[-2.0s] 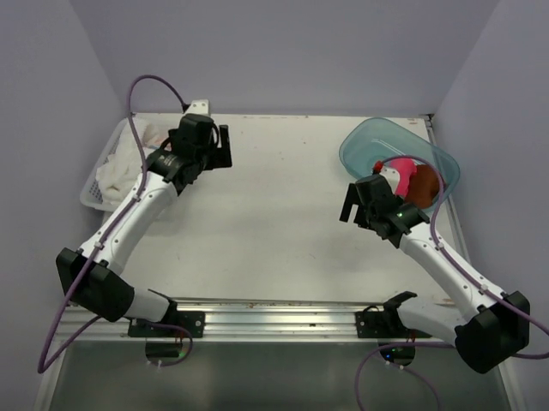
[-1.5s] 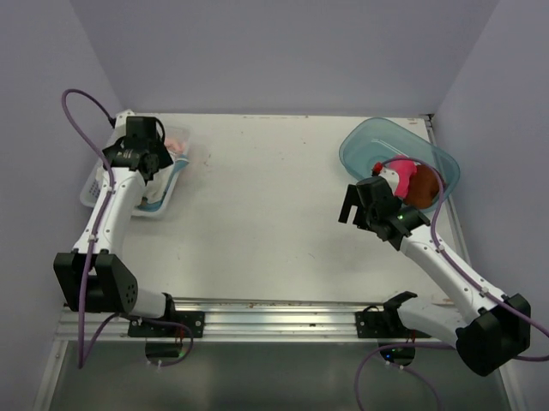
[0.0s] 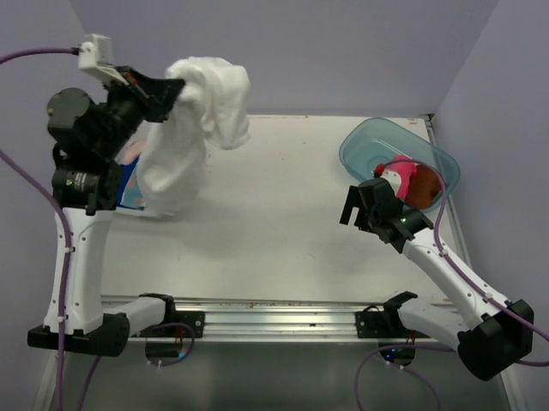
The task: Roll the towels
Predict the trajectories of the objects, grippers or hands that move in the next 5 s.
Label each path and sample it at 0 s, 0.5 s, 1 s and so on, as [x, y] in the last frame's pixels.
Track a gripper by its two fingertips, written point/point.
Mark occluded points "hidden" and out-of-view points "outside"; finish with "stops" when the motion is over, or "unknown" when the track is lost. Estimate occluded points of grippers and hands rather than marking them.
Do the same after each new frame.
white towel: [190, 130] [257, 221] [266, 222] [276, 223] [278, 223] [276, 223] [276, 223] [277, 223] [279, 223] [280, 223] [289, 202]
teal plastic tub: [399, 164] [399, 164] [400, 162] [401, 158] [405, 153] stops
pink rolled towel: [399, 176] [399, 176] [399, 173] [401, 169] [402, 164] stops
brown rolled towel: [424, 186] [424, 186] [425, 183] [426, 178] [429, 173] stops
robot's left gripper: [182, 80]/[182, 80] [281, 203]/[281, 203] [303, 210]/[303, 210] [314, 211]/[314, 211] [318, 211]/[318, 211] [309, 203]/[328, 208] [215, 203]/[241, 203] [219, 220]/[219, 220] [202, 199]/[229, 200] [219, 226]/[223, 227] [228, 174]/[228, 174]
robot's right gripper: [346, 215]/[376, 222] [360, 211]/[389, 221] [366, 203]/[392, 216] [372, 185]/[395, 199] [369, 178]/[391, 192] [377, 179]/[403, 196] [339, 245]/[365, 252] [350, 242]/[350, 242] [351, 231]/[351, 231] [352, 231]/[352, 231] [365, 224]/[365, 224]

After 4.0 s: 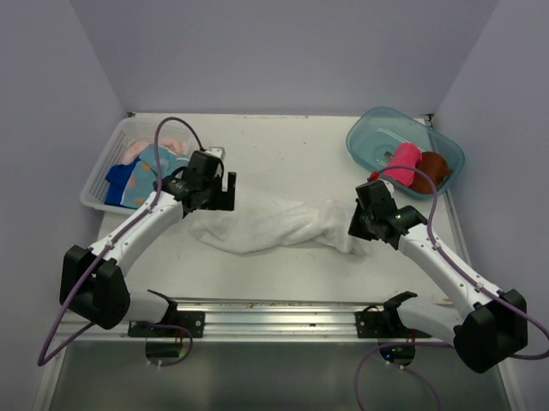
white towel: [279, 223] [280, 223] [290, 199] [311, 176] [321, 204] [317, 186] [317, 185] [321, 174] [334, 158] [319, 192] [277, 200]
robot's left gripper: [204, 203]/[231, 205] [220, 227]/[220, 227] [229, 160]/[229, 160] [176, 102]/[176, 102] [194, 168]/[194, 168] [176, 105]/[176, 105] [196, 100]/[196, 100] [199, 83]/[199, 83] [152, 55]/[152, 55] [178, 104]/[178, 104] [181, 122]/[181, 122]
robot's right gripper: [351, 231]/[351, 231] [353, 231]/[353, 231] [370, 212]/[370, 212] [422, 163]/[422, 163] [402, 232]/[402, 232] [417, 190]/[417, 190] [408, 210]/[408, 210] [418, 177]/[418, 177] [472, 143]/[472, 143] [404, 142]/[412, 144] [368, 203]/[383, 207]

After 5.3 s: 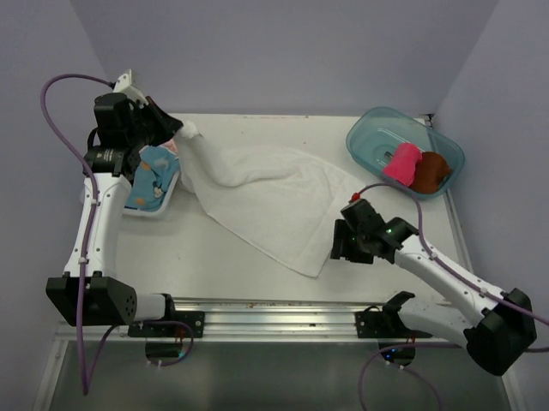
white towel: [273, 198] [273, 198] [273, 198] [273, 198] [272, 192] [277, 175] [291, 174] [302, 204] [302, 205] [302, 205] [298, 208]
robot's left gripper: [180, 122]/[180, 122] [180, 123]/[180, 123] [181, 124]/[181, 124] [182, 126]/[182, 126] [182, 126]/[182, 126] [193, 130]/[193, 130] [186, 141]/[198, 137] [183, 192]/[199, 186] [183, 241]/[199, 232] [192, 261]/[207, 253] [201, 232]/[201, 232]
robot's right gripper: [332, 256]/[350, 258] [301, 270]/[318, 270] [340, 242]/[340, 242] [308, 259]/[323, 257] [306, 269]/[307, 268] [365, 200]/[365, 200] [422, 202]/[422, 202] [391, 212]/[408, 223] [378, 217]/[394, 228] [373, 217]/[389, 227] [368, 218]/[384, 228]

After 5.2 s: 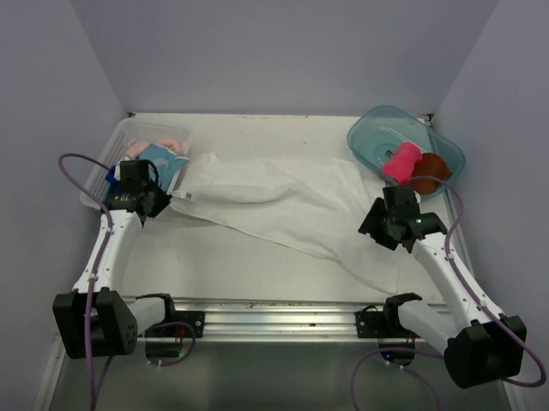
white towel: [296, 210] [286, 208] [277, 207] [283, 212] [283, 212] [283, 211] [283, 210] [283, 210] [303, 195] [340, 179] [309, 219]
robot's left gripper: [167, 203]/[167, 203] [145, 201]/[145, 201] [145, 199]/[145, 199] [146, 199]/[146, 199] [148, 198]/[148, 198] [149, 198]/[149, 198] [149, 197]/[149, 197] [150, 197]/[150, 197] [158, 186]/[158, 186] [159, 107]/[159, 107] [99, 76]/[99, 76]
robot's right gripper: [360, 231]/[376, 239] [351, 244]/[367, 251] [337, 214]/[352, 219] [370, 231]/[386, 243] [372, 260]/[385, 275] [370, 262]/[378, 272] [367, 252]/[375, 264] [373, 257]/[373, 257] [419, 186]/[419, 186] [533, 168]/[533, 168] outside

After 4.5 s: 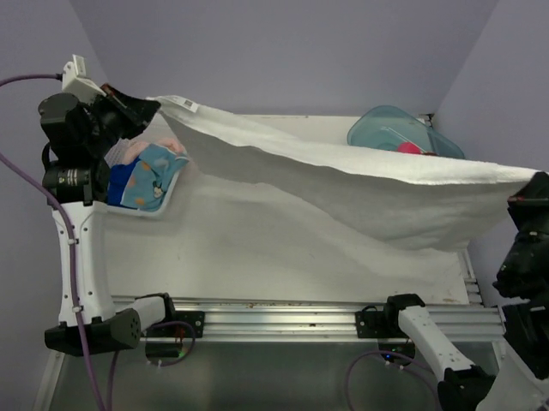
white towel: [343, 178] [307, 221] [288, 247] [285, 243] [293, 217] [295, 211] [294, 217] [294, 223] [295, 226] [296, 230] [296, 235]
robot's left gripper: [156, 102]/[156, 102] [94, 78]/[94, 78] [157, 141]/[157, 141] [181, 162]/[181, 162] [189, 138]/[189, 138] [192, 133]/[192, 133] [187, 155]/[187, 155] [174, 196]/[174, 196] [169, 205]/[169, 205] [170, 214]/[170, 214] [163, 218]/[163, 218]
robot's right gripper: [546, 172]/[546, 172] outside [485, 206]/[485, 206] [431, 207]/[431, 207] [442, 180]/[442, 180] [437, 172]/[437, 172] [430, 221]/[430, 221] [424, 241]/[424, 241] [424, 250]/[424, 250] [424, 256]/[424, 256] [431, 259]/[431, 259]

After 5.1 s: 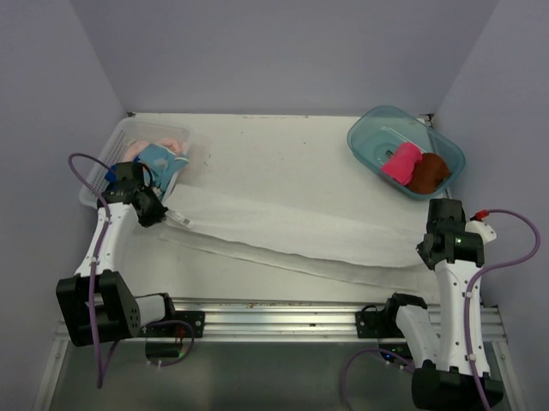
white towel: [296, 236] [296, 240] [296, 243] [297, 243] [302, 242] [305, 241] [307, 240] [307, 240] [308, 240] [308, 241] [291, 233]
robot's left gripper: [162, 218]/[162, 218] [159, 227]/[159, 227] [156, 226]/[169, 218] [207, 218]/[217, 215] [222, 225]/[232, 223] [222, 207]/[231, 205] [204, 197]/[213, 194] [200, 189]/[209, 186] [216, 188]/[225, 187] [251, 215]/[261, 216] [221, 212]/[230, 211]
robot's right gripper: [431, 260]/[431, 260] [433, 264]/[433, 264] [422, 254]/[429, 263] [375, 256]/[378, 258] [385, 258]/[389, 262] [395, 248]/[400, 253] [395, 247]/[401, 253] [395, 246]/[401, 252] [395, 246]/[402, 253] [395, 237]/[404, 245] [396, 229]/[410, 240]

